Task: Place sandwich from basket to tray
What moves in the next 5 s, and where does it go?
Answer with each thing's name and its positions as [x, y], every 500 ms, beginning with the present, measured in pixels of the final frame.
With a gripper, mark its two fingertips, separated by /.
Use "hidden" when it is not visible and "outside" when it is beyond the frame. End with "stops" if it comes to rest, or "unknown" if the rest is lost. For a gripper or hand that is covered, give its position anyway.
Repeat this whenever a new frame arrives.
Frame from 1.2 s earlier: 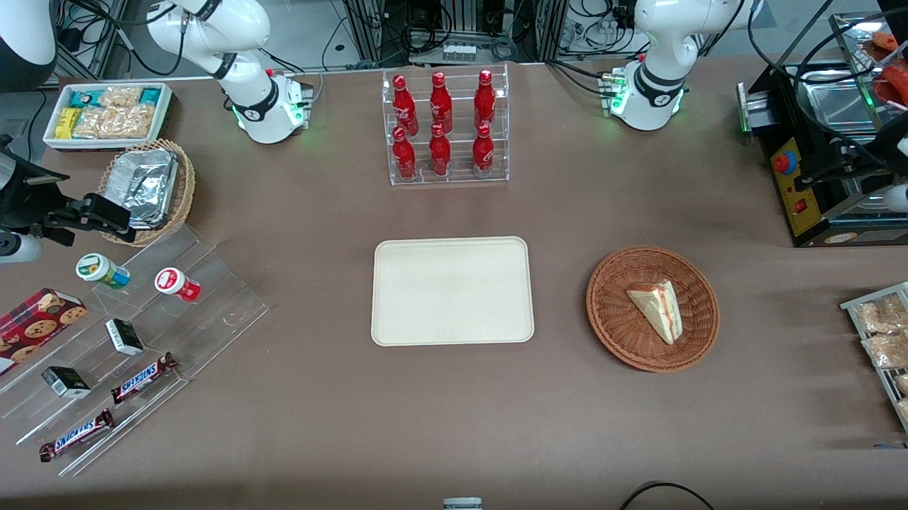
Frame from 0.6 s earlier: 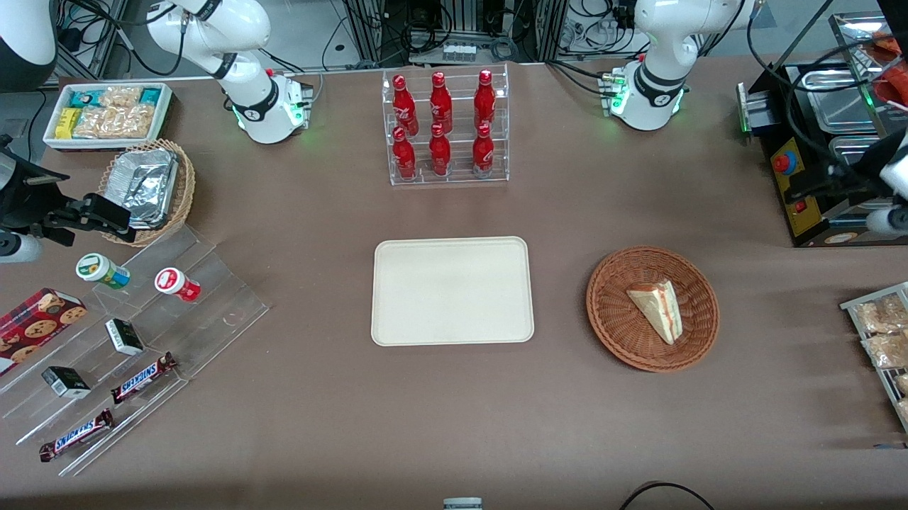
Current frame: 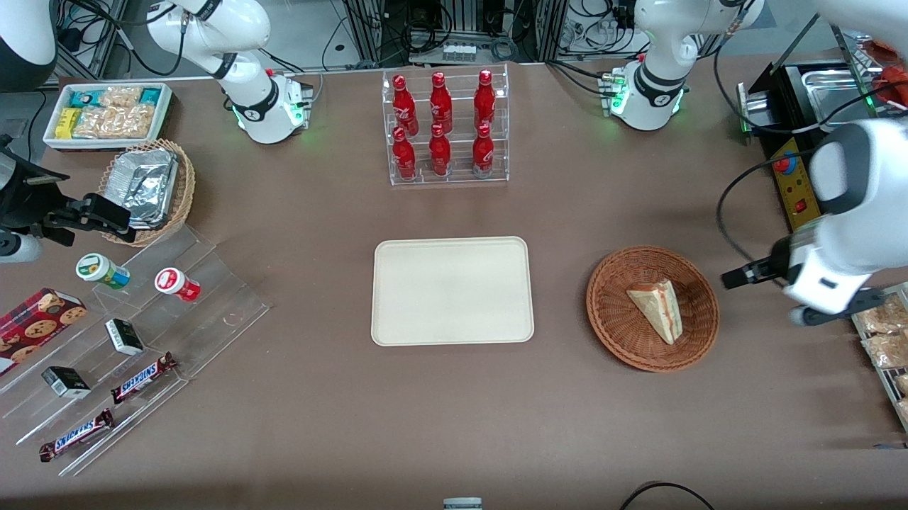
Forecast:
triangular sandwich: [657, 307] [657, 307] [657, 307] [657, 307] [659, 307] [631, 292] [556, 288] [484, 297] [464, 293] [445, 289] [445, 289]
gripper: [727, 282]/[771, 268] [673, 298]/[706, 274] [658, 304]/[687, 279] [650, 305]/[673, 285] [654, 302]/[664, 295] [629, 273]/[636, 269] [547, 262]/[555, 259] [474, 280]/[481, 279] [453, 280]/[460, 279] [444, 276]/[450, 275] [431, 276]/[462, 271]

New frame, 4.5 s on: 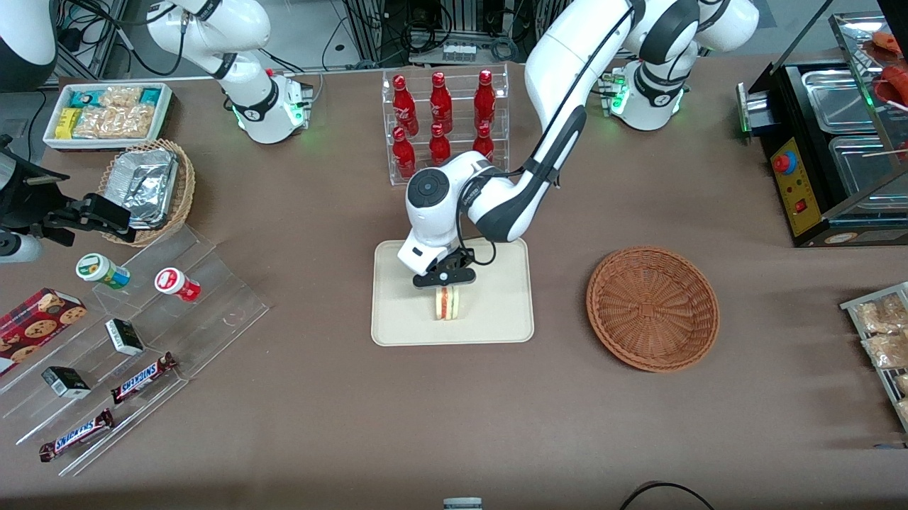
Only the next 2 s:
gripper: [444, 276]/[450, 275] [431, 277]/[461, 272] [487, 279]/[531, 262] [622, 269]/[672, 251] [742, 229]/[798, 224]

